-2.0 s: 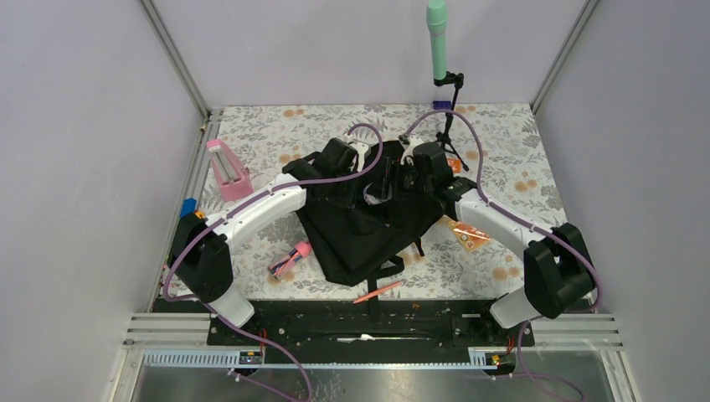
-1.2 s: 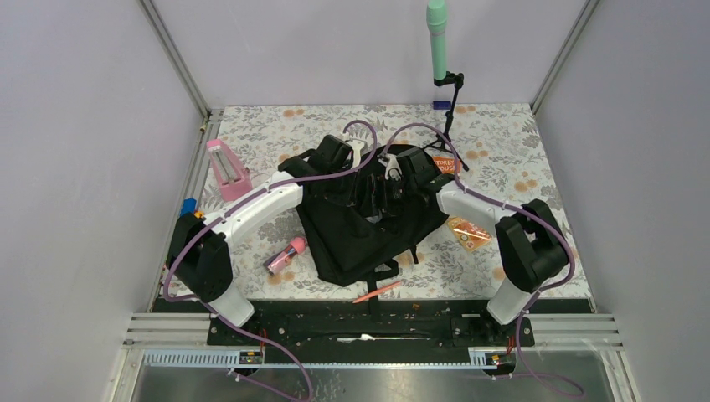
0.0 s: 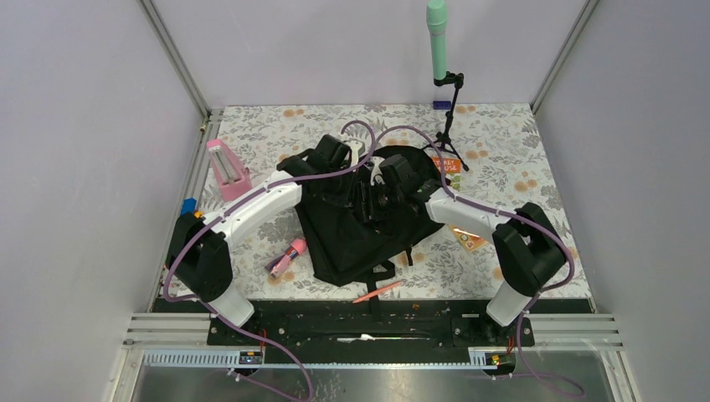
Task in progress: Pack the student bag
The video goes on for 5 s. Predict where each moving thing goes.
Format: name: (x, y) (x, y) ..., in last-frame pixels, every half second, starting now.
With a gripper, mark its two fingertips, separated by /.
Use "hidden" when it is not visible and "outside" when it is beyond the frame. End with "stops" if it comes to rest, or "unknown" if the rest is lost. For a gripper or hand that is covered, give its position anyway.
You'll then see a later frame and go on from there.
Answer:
small orange spiral notebook: (469, 232) (469, 232) (469, 232) (469, 232) (469, 232) (466, 233) (457, 235) (453, 235) (456, 234) (462, 236) (464, 237)
robot's right gripper: (351, 220)/(361, 218) (350, 216)/(365, 213) (411, 204)/(439, 203) (474, 212)/(501, 227) (475, 210)/(499, 227) (464, 226)/(484, 242) (458, 239)/(472, 247) (464, 242)/(466, 244) (472, 231)/(473, 231) (478, 229)/(478, 229) (485, 208)/(488, 210)

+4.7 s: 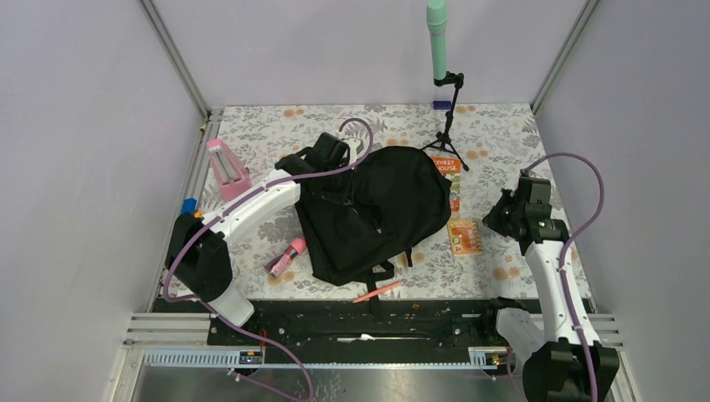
small orange spiral notebook: (464, 237) (464, 237) (462, 237) (453, 237) (449, 235) (446, 232) (457, 231) (474, 252) (484, 276) (483, 278) (477, 276)
robot's right gripper: (484, 220)/(484, 220) (477, 216)/(496, 228) (465, 235)/(484, 249) (447, 242)/(464, 251) (452, 243)/(461, 249) (458, 241)/(458, 241) (468, 232)/(468, 232) (486, 219)/(486, 219) (475, 219)/(490, 227) (485, 243)/(510, 265) (457, 257)/(480, 279)

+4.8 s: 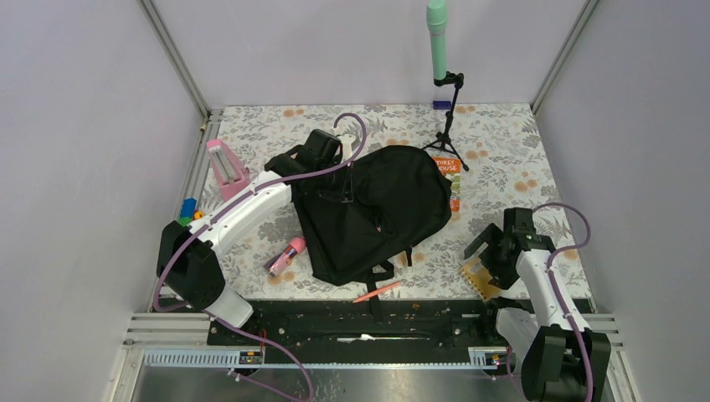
small orange spiral notebook: (483, 279) (465, 270) (454, 264) (454, 264) (454, 264) (454, 264) (454, 264) (451, 260) (427, 229) (395, 207) (380, 205)
robot's right gripper: (466, 257)/(488, 280) (439, 249)/(460, 268) (440, 243)/(464, 261) (440, 261)/(469, 272) (436, 259)/(467, 267) (432, 263)/(456, 264) (443, 265)/(443, 265) (444, 259)/(444, 259) (430, 227)/(430, 227) (382, 196)/(382, 196) (393, 206)/(408, 209)

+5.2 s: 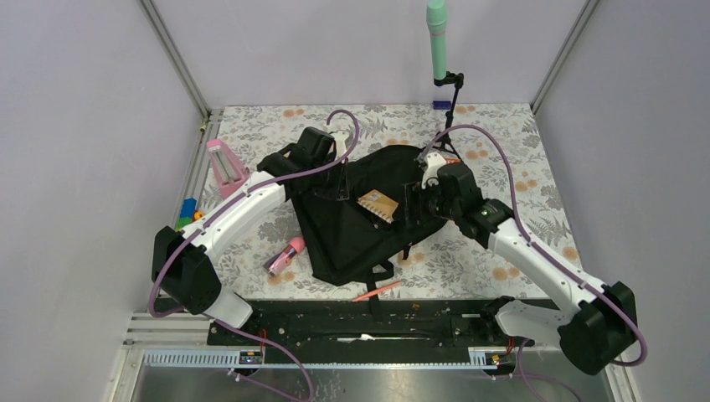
small orange spiral notebook: (379, 205) (382, 205) (380, 203) (379, 202) (375, 202) (372, 203) hidden hidden (366, 193) (371, 184) (370, 196)
robot's right gripper: (393, 215)/(414, 208) (396, 236)/(413, 217) (396, 225)/(411, 206) (389, 219)/(404, 199) (385, 218)/(396, 199) (393, 206)/(395, 203) (403, 196)/(406, 193) (381, 197)/(384, 196) (369, 202)/(371, 202) (375, 194)/(378, 194) (372, 206)/(374, 206)

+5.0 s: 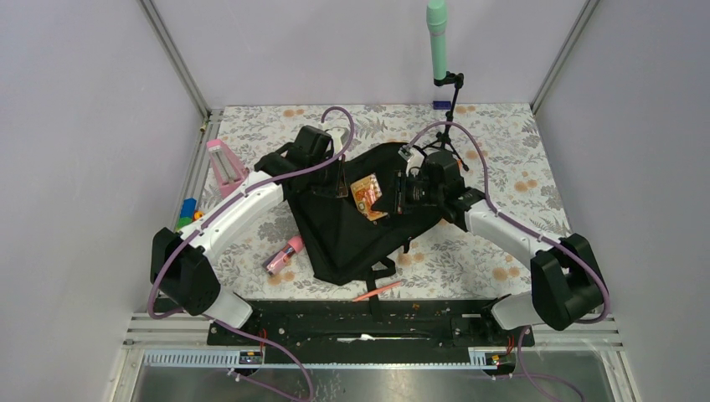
small orange spiral notebook: (369, 198) (365, 202) (358, 207) (355, 208) (351, 210) (347, 211) stops
robot's right gripper: (372, 207)/(374, 207) (368, 215)/(370, 214) (356, 219)/(358, 219) (364, 214)/(377, 211) (368, 218)/(374, 216) (350, 224)/(350, 224) (354, 213)/(365, 205) (380, 244)/(390, 232) (376, 286)/(385, 273) (379, 295)/(389, 280) (379, 291)/(383, 283)

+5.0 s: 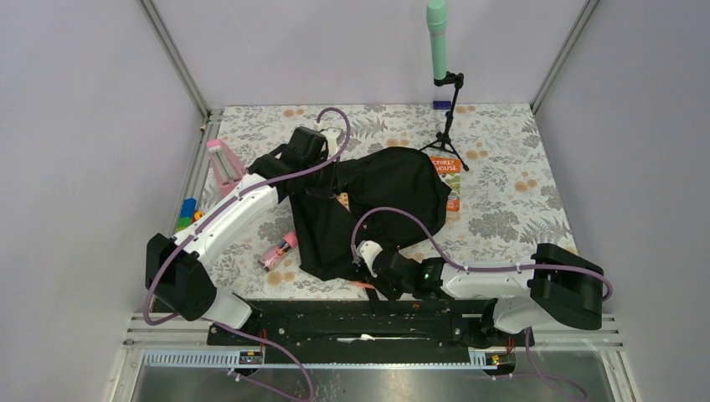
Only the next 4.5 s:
orange pen: (376, 288) (376, 281) (379, 262) (376, 221) (364, 214) (356, 211) (351, 209) hidden hidden hidden
robot's left gripper: (338, 192)/(339, 192) (338, 192)/(339, 192) (337, 191)/(337, 191) (337, 191)/(337, 191) (337, 191)/(338, 192) (338, 191)/(338, 192) (337, 191)/(338, 191) (335, 195)/(336, 195) (335, 193)/(336, 193) (300, 180)/(330, 187)
robot's right gripper: (379, 290)/(383, 284) (380, 287)/(383, 283) (389, 267)/(391, 264) (379, 226)/(382, 224) (363, 215)/(366, 214) (351, 204)/(353, 204) (342, 200)/(345, 200) (330, 210)/(333, 210) (337, 197)/(351, 194) (386, 197)/(412, 191)

